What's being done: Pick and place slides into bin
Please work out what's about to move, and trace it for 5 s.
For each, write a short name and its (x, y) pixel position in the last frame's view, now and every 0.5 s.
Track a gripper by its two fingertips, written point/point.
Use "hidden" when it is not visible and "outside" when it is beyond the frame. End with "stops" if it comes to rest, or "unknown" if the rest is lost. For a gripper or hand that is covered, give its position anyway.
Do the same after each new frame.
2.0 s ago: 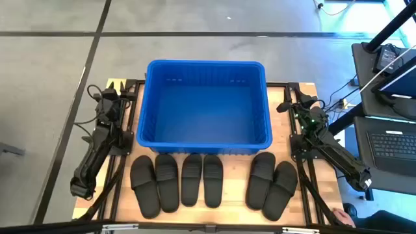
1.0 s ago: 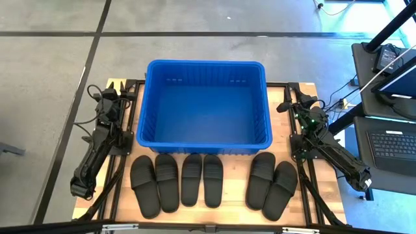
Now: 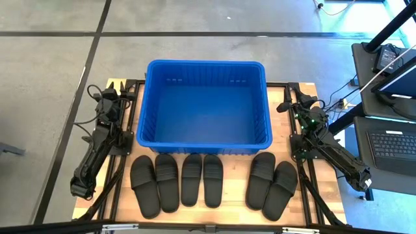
right gripper: (286, 86)/(295, 86) (286, 86)/(295, 86) (286, 86)/(295, 86) (286, 86)/(294, 87) (287, 85)/(293, 86) (290, 80)/(299, 76) (277, 78)/(286, 69) (241, 89)/(246, 72) (248, 135)/(249, 118) (264, 179)/(259, 165) (269, 188)/(263, 174)

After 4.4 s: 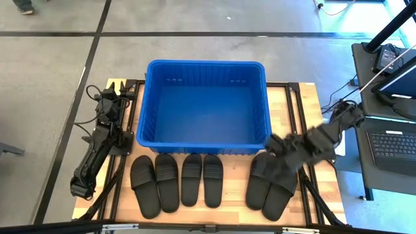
black slide sandal: (280, 190) (280, 190) (280, 190) (280, 190) (280, 190) (280, 190) (280, 190) (278, 200) (276, 214) (239, 166) (233, 105)
right gripper: (263, 177)/(259, 164) (268, 186)/(262, 172) (274, 195)/(265, 180) (279, 196)/(268, 183) (283, 193)/(270, 182) (282, 190)/(271, 182) (280, 188)/(273, 182) (278, 196)/(271, 190) (276, 208)/(270, 202) (240, 163)/(237, 155) (230, 101)/(230, 95)

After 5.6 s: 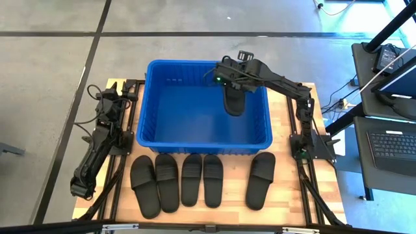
black slide sandal: (233, 88) (238, 96) (242, 103) (244, 109) stops
right gripper: (231, 84)/(231, 78) (235, 92)/(235, 86) (238, 100)/(239, 95) (240, 104)/(240, 99) (240, 105)/(240, 99) (240, 105)/(240, 99) (239, 109)/(239, 97) (236, 109)/(237, 94) (232, 108)/(233, 92) (227, 112)/(228, 92) (246, 156)/(242, 138)

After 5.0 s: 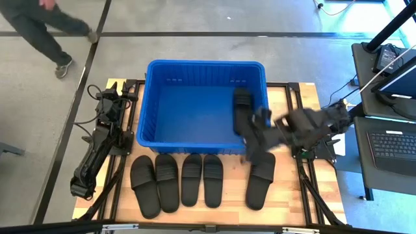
black slide sandal: (260, 180) (260, 180) (260, 180) (261, 179) (261, 179) (263, 179) (259, 184) (253, 190) (237, 116) (226, 101) (226, 99)
right gripper: (246, 156)/(242, 138) (264, 189)/(259, 174) (265, 189)/(260, 172) (265, 184)/(261, 168) (265, 181)/(261, 169) (265, 178)/(262, 171) (259, 181)/(256, 175) (252, 187)/(248, 180) (235, 112)/(234, 105) (225, 99)/(226, 92) (224, 97)/(226, 91)

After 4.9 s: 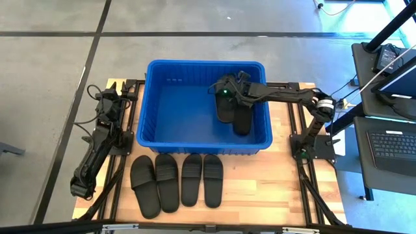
black slide sandal: (226, 98) (223, 104) (222, 108) stops
right gripper: (225, 96)/(226, 90) (222, 101)/(224, 96) (222, 104)/(223, 99) (223, 105)/(224, 99) (223, 105)/(224, 99) (222, 105)/(223, 99) (222, 105)/(223, 98) (222, 106)/(223, 98) (221, 108)/(223, 95) (218, 109)/(221, 94) (217, 109)/(219, 93)

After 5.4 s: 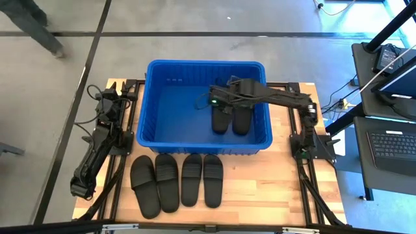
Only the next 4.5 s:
left gripper: (116, 81)/(124, 81) (120, 78)/(128, 80) (123, 72)/(130, 77) (133, 71)/(136, 78) (170, 74)/(173, 80) (206, 108)/(205, 114) (192, 149)/(188, 154) (170, 181)/(163, 186) (162, 182)/(154, 187) (156, 183)/(147, 188)
right gripper: (216, 108)/(218, 91) (249, 102)/(250, 87) (276, 88)/(287, 78) (287, 84)/(300, 77) (289, 84)/(300, 78) (288, 83)/(297, 79) (288, 83)/(294, 80) stops

